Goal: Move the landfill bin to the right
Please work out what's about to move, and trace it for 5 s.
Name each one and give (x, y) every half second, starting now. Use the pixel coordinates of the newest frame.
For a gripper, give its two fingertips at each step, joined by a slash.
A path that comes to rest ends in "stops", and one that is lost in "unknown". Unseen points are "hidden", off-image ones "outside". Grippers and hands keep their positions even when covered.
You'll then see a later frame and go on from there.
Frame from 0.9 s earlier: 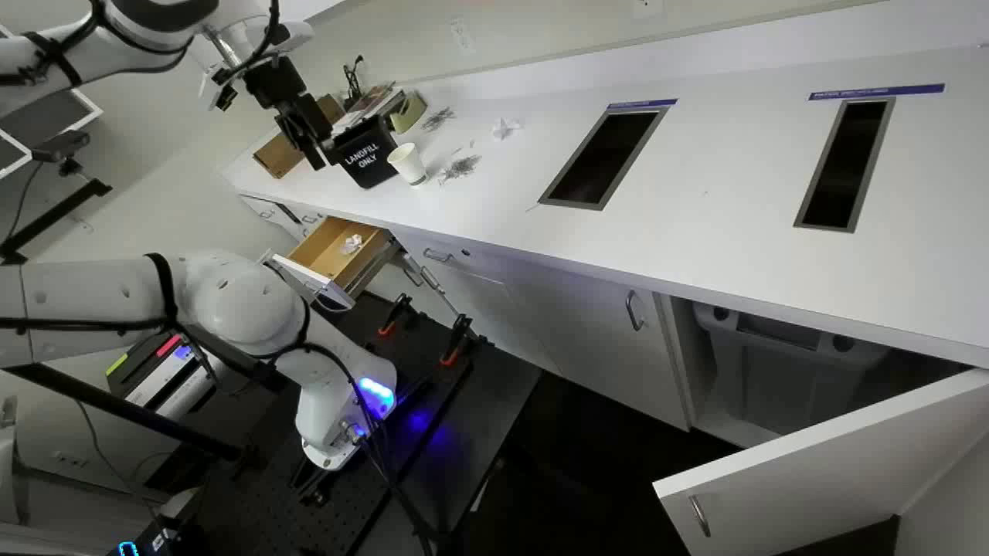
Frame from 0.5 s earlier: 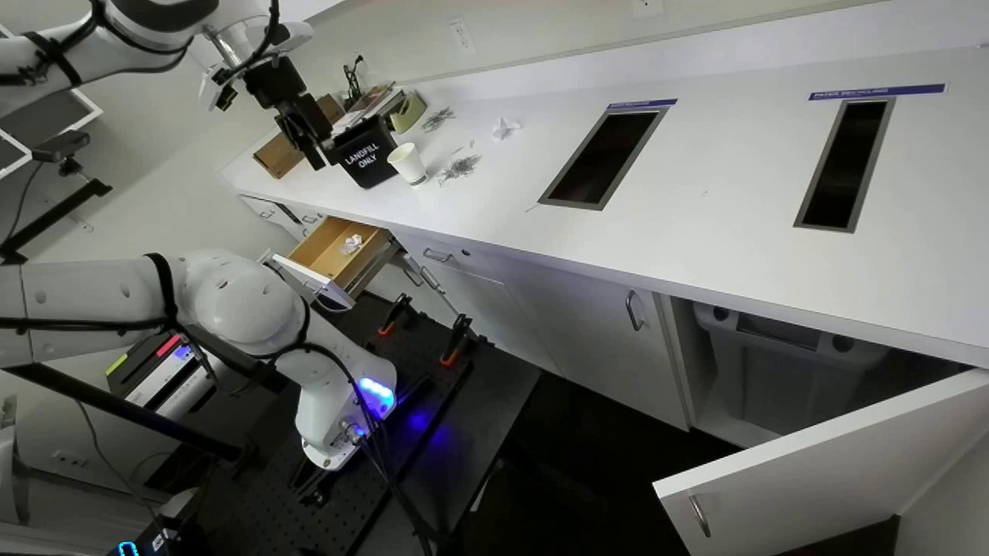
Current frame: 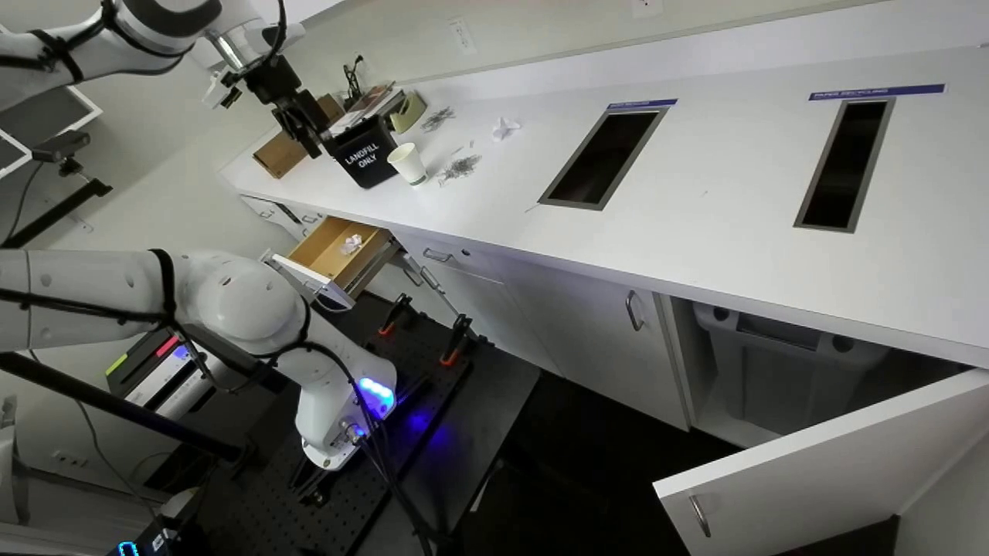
black landfill bin: (365, 151) (365, 151) (365, 151) (365, 151) (365, 151) (365, 151) (363, 152) (360, 151) (354, 139) (341, 104) (351, 83)
gripper: (337, 151)/(319, 156) (334, 126)/(319, 125) (341, 115)/(326, 108) (344, 125)/(332, 117) (359, 134)/(348, 127) (367, 139)/(358, 133) (366, 139)/(363, 136) (365, 139)/(364, 138) (357, 123)/(356, 123) (340, 85)/(339, 84) (340, 61)/(340, 60)

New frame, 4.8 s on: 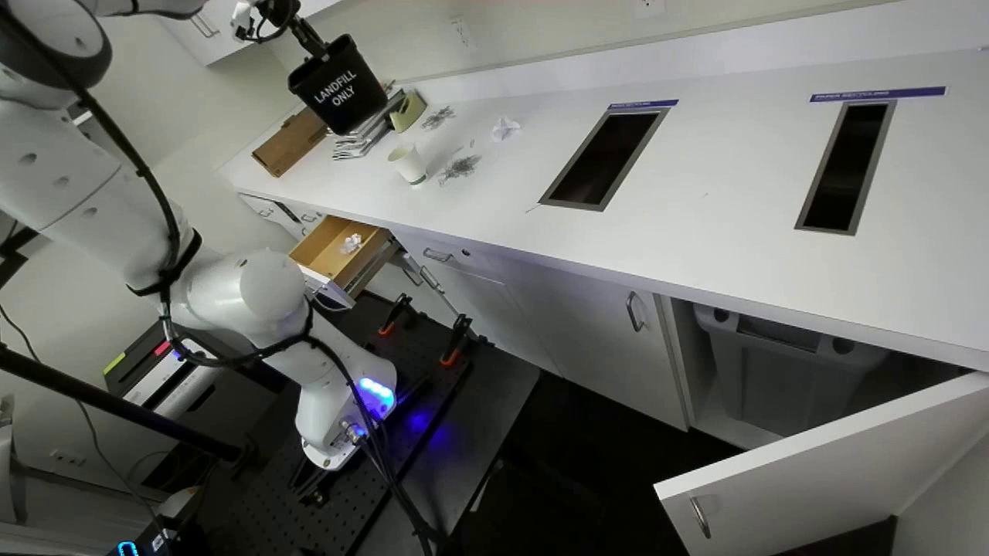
black landfill bin: (338, 85) (369, 81) (428, 94) (490, 108) (564, 102) (610, 112) (655, 122) (664, 129) (666, 135) stops
gripper: (336, 67)/(335, 66) (358, 64)/(358, 62) (400, 93)/(402, 90) (465, 111)/(467, 106) (540, 101)/(543, 97) (598, 103)/(602, 100) (636, 121)/(640, 117) (643, 132)/(646, 128) (642, 141)/(646, 137) (630, 143)/(655, 115) (592, 105)/(620, 56)

